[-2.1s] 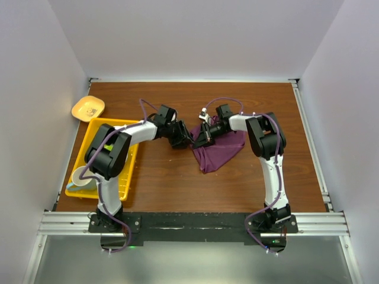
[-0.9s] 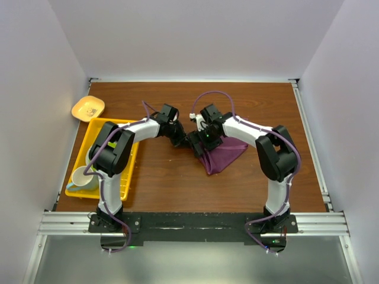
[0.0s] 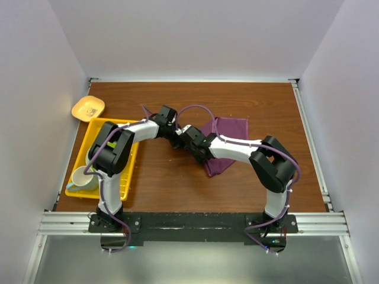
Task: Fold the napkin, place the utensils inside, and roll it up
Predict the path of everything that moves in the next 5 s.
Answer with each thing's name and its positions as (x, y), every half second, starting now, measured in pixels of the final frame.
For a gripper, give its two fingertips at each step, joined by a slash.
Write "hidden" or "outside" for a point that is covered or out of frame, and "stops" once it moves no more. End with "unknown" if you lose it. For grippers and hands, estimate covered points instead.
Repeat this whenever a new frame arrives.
purple napkin: (222, 144) (218, 142) (219, 142) (219, 143) (220, 143) (220, 143) (221, 141) (221, 140) (219, 140) (216, 140) (215, 141)
robot's left gripper: (192, 147)/(192, 147) (185, 145)/(188, 142) (188, 136)/(188, 136) (199, 131)/(199, 131) (202, 139)/(202, 139) (202, 138)/(202, 138) (202, 137)/(202, 137) (203, 137)/(203, 137) (204, 135)/(204, 135) (202, 134)/(204, 133) (197, 129)/(197, 129)
robot's right gripper: (201, 157)/(204, 155) (197, 154)/(197, 154) (197, 153)/(197, 153) (198, 153)/(198, 153) (199, 153)/(199, 153) (201, 148)/(206, 149) (199, 164)/(213, 155) (203, 161)/(210, 154) (209, 155)/(209, 155) (203, 157)/(203, 157) (203, 159)/(203, 159)

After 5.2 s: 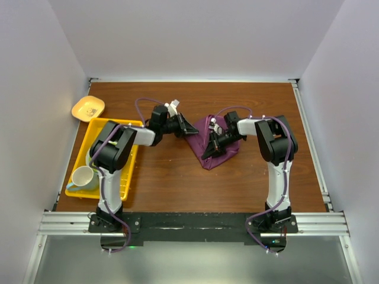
purple napkin: (215, 141) (216, 141) (216, 141) (217, 140) (217, 140) (217, 140) (217, 140) (217, 140) (213, 141) (206, 144) (206, 148)
robot's left gripper: (199, 132)/(199, 132) (201, 141)/(201, 141) (201, 141)/(201, 141) (201, 141)/(201, 141) (201, 141)/(201, 141) (201, 141)/(201, 141) (201, 141)/(201, 141) (202, 141)/(202, 141) (201, 140)/(201, 140) (180, 128)/(188, 123) (175, 151)/(184, 143)
robot's right gripper: (203, 159)/(203, 159) (203, 159)/(204, 159) (207, 151)/(217, 151) (203, 165)/(214, 158) (213, 157)/(214, 157) (213, 159)/(217, 157) (200, 149)/(212, 140) (197, 156)/(206, 147) (200, 151)/(201, 151) (192, 155)/(192, 155) (190, 158)/(190, 158)

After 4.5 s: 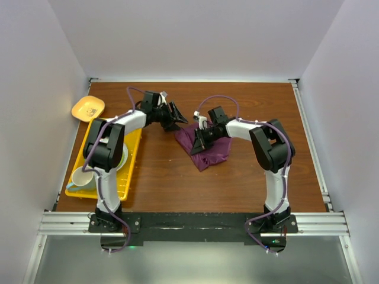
purple napkin: (205, 144) (206, 148) (208, 149) (211, 149) (210, 147) (208, 150) (207, 150) (200, 147) (193, 143) (196, 143) (199, 144)
robot's left gripper: (180, 128)/(188, 123) (175, 151)/(184, 143) (184, 148)/(188, 145) (185, 148)/(186, 147) (186, 150)/(187, 149) (183, 155)/(184, 155) (182, 155)/(183, 154) (179, 153)/(180, 152) (168, 141)/(182, 133) (172, 151)/(180, 147) (182, 140)/(182, 140)
robot's right gripper: (192, 155)/(192, 155) (190, 158)/(190, 158) (191, 158)/(191, 158) (192, 157)/(193, 157) (193, 159)/(203, 152) (185, 161)/(194, 152) (183, 160)/(189, 156) (182, 157)/(182, 157) (178, 155)/(178, 155) (184, 154)/(184, 154) (185, 155)/(185, 155)

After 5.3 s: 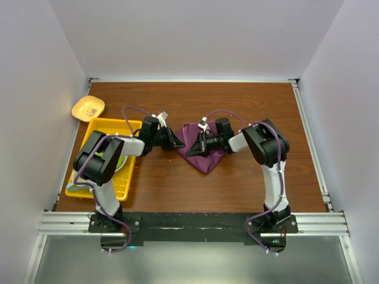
robot's left gripper: (184, 144)/(184, 144) (185, 147)/(185, 147) (188, 148)/(188, 148) (190, 147)/(190, 147) (191, 146)/(191, 146) (194, 140)/(194, 140) (188, 137)/(188, 137) (190, 150)/(190, 150) (197, 154)/(197, 154) stops
robot's right gripper: (187, 156)/(187, 157) (187, 155)/(191, 156) (199, 157)/(207, 156) (209, 160)/(217, 158) (214, 166)/(218, 166) (215, 157)/(225, 154) (215, 161)/(229, 155) (203, 158)/(219, 150) (205, 159)/(219, 148) (201, 169)/(209, 156) (202, 171)/(206, 161)

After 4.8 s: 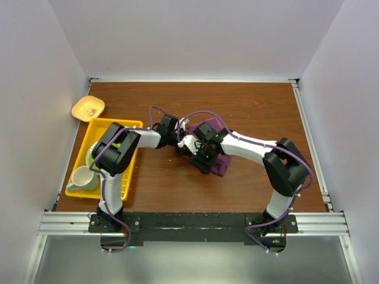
purple napkin: (207, 146) (203, 145) (199, 144) (198, 146) (200, 148) stops
robot's left gripper: (198, 154)/(198, 154) (198, 154)/(198, 154) (191, 146)/(191, 146) (169, 114)/(173, 111) (181, 136)/(182, 136) (188, 143)/(188, 143) stops
robot's right gripper: (203, 172)/(207, 163) (201, 168)/(205, 158) (197, 158)/(197, 158) (189, 161)/(189, 161) (191, 161)/(191, 161) (192, 159)/(193, 159) (193, 154)/(196, 157) (199, 159)/(206, 156) (209, 166)/(213, 163) (190, 157)/(199, 147) (189, 157)/(190, 155)

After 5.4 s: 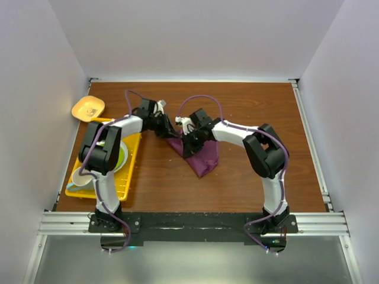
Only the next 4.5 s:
purple napkin: (197, 149) (201, 150) (204, 151) (206, 151) (206, 151) (206, 151) (205, 151) (202, 151) (199, 150) (199, 150)
robot's left gripper: (176, 136)/(178, 135) (182, 134)/(183, 134) (191, 138)/(191, 138) (192, 143)/(192, 143) (192, 143)/(192, 143) (193, 142)/(193, 142) (193, 143)/(193, 143) (185, 139)/(188, 138) (167, 139)/(178, 132) (173, 156)/(183, 147)
robot's right gripper: (185, 156)/(185, 156) (190, 156)/(190, 156) (193, 159)/(193, 159) (193, 159)/(197, 158) (206, 166)/(211, 164) (197, 165)/(209, 154) (192, 168)/(203, 154) (192, 157)/(192, 157) (188, 160)/(188, 160) (188, 161)/(188, 161)

